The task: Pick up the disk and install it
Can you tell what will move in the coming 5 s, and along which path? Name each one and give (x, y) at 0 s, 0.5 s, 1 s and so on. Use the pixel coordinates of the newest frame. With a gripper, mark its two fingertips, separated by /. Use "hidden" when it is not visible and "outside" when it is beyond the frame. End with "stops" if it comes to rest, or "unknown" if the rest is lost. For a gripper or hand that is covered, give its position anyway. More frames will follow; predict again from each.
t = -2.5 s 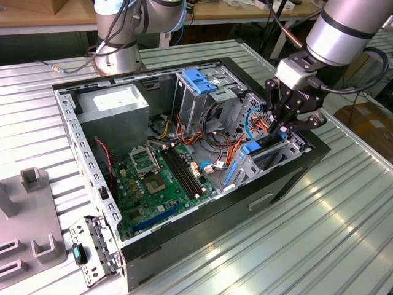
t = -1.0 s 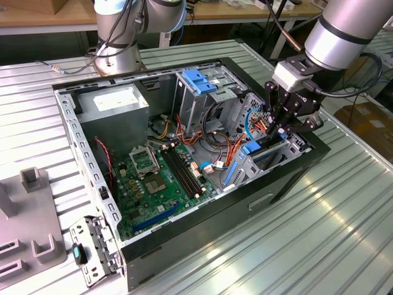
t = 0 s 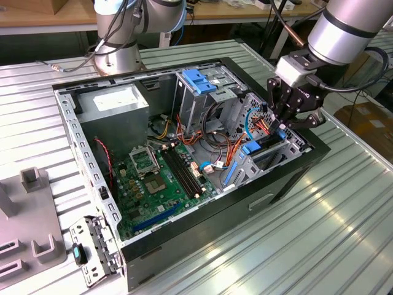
gripper: (274, 129)/(275, 130) (274, 129)/(275, 130) (275, 129)/(275, 130) (275, 129)/(275, 130) (274, 128)/(274, 129) (277, 119)/(277, 120) (276, 117)/(276, 117) (274, 114)/(275, 114) (274, 109)/(274, 109) (271, 105)/(271, 105) (267, 101)/(267, 101)

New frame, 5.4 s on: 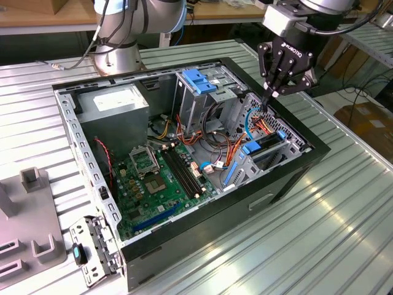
blue SATA data cable connector: (264, 108) (264, 108) (264, 108) (264, 107) (263, 107) (262, 107) (261, 107) (259, 109) (258, 112) stops
gripper: (268, 101)/(268, 101) (267, 101)/(270, 103) (267, 102)/(270, 104) (264, 100)/(272, 106) (262, 99)/(269, 105) (261, 98)/(268, 104) (259, 100)/(267, 106) (259, 103)/(266, 109) (261, 107)/(262, 108) (261, 107)/(262, 108) (261, 107)/(265, 110)

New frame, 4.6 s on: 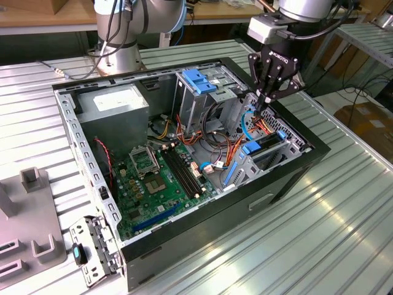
blue SATA data cable connector: (257, 114) (259, 112) (259, 114) (260, 116) (262, 118) (264, 120) (264, 121) (263, 121) (263, 124) (265, 128) (265, 129)
gripper: (261, 108)/(262, 108) (261, 107)/(266, 111) (262, 109)/(266, 113) (263, 110)/(265, 112) (264, 111)/(266, 113) (265, 113)/(272, 118) (268, 116)/(270, 117) (267, 117)/(270, 118) (267, 118)/(269, 120) (269, 122)/(271, 123) (268, 123)/(271, 125)

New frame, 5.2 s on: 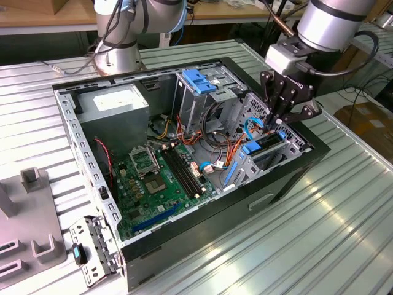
blue SATA data cable connector: (265, 130) (266, 132) (268, 134) (269, 135) (269, 136) (268, 136) (267, 136) stops

